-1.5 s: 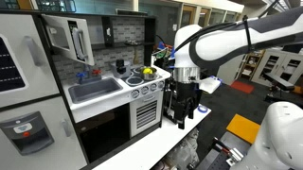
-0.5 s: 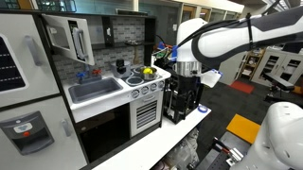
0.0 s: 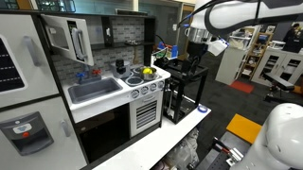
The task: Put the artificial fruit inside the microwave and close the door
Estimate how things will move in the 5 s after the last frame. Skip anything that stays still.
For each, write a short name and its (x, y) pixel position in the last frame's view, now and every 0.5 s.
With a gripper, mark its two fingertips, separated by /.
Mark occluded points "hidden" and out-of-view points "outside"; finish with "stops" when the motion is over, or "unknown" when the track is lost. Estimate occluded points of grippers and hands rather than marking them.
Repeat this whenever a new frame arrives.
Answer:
gripper: (192, 73)/(184, 79) (182, 58)/(172, 62) (175, 56)/(164, 58) (175, 56)/(164, 58) (170, 58)/(159, 60) (164, 58)/(152, 58) (161, 61)/(149, 61) (160, 64)/(148, 64) (160, 64)/(148, 64) (159, 64)/(147, 63) (155, 66)/(143, 66)

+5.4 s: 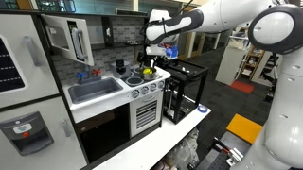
yellow artificial fruit: (148, 72) (148, 72) (148, 72) (148, 72) (148, 72) (149, 72) (150, 72) (149, 72) (147, 67) (145, 62) (143, 57)
gripper: (153, 67)/(141, 67) (152, 67)/(141, 67) (152, 68)/(141, 68) (153, 69)/(142, 70) (154, 70)/(143, 70) (155, 72)/(143, 72) (154, 73)/(145, 74) (153, 73)/(145, 74) (151, 67)/(143, 68) (149, 62)/(141, 63) (146, 56)/(138, 58)

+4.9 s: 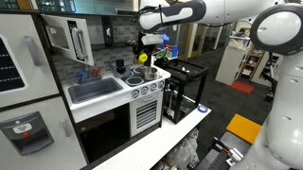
yellow artificial fruit: (143, 57) (140, 54) (138, 54) (135, 55) (130, 56) (124, 54) (118, 50) (114, 47) (112, 42) (110, 40) (106, 37)
gripper: (146, 57)/(138, 59) (144, 53)/(135, 55) (142, 53)/(133, 56) (138, 53)/(130, 56) (133, 55)/(125, 59) (128, 54)/(121, 59) (123, 50)/(116, 56) (119, 45)/(113, 52) (117, 40)/(112, 48) (115, 38)/(110, 46) (111, 37)/(106, 46)

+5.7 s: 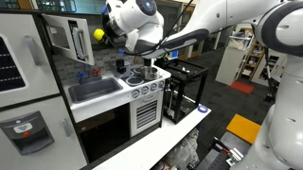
yellow artificial fruit: (99, 34) (97, 35) (95, 36) (96, 35) (96, 35) (97, 38) (96, 40) stops
gripper: (104, 33)/(100, 42) (102, 33)/(98, 43) (100, 34)/(96, 44) (100, 32)/(97, 42) (100, 33)/(97, 43) (101, 29)/(96, 44) (102, 31)/(97, 45) (103, 32)/(97, 46) (105, 30)/(98, 44) (111, 30)/(103, 43) (121, 28)/(112, 40)

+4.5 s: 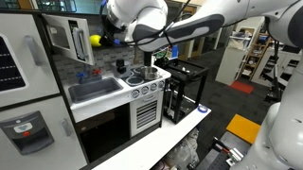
gripper: (111, 30)/(102, 43) (121, 28)/(111, 39) (134, 32)/(124, 40) (142, 37)/(132, 44) (143, 37)/(135, 43) (134, 33)/(126, 35) (132, 32)/(124, 34) (131, 27)/(123, 29) (113, 17)/(106, 18) (89, 13)/(79, 13) (83, 11)/(72, 14)

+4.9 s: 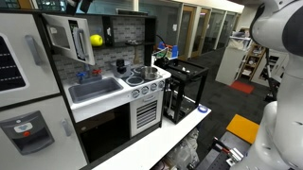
gray toy microwave door: (69, 39) (69, 39) (69, 39) (72, 38) (75, 37) (79, 36) stops
gripper: (83, 10)/(72, 13) (84, 16)/(72, 19) (87, 18)/(77, 24) (93, 22)/(84, 29) (101, 20)/(93, 28) (114, 24)/(108, 32) (125, 29)/(120, 38) (124, 29)/(120, 36) (121, 19)/(118, 22) (111, 17)/(105, 22) (103, 22)/(96, 28)

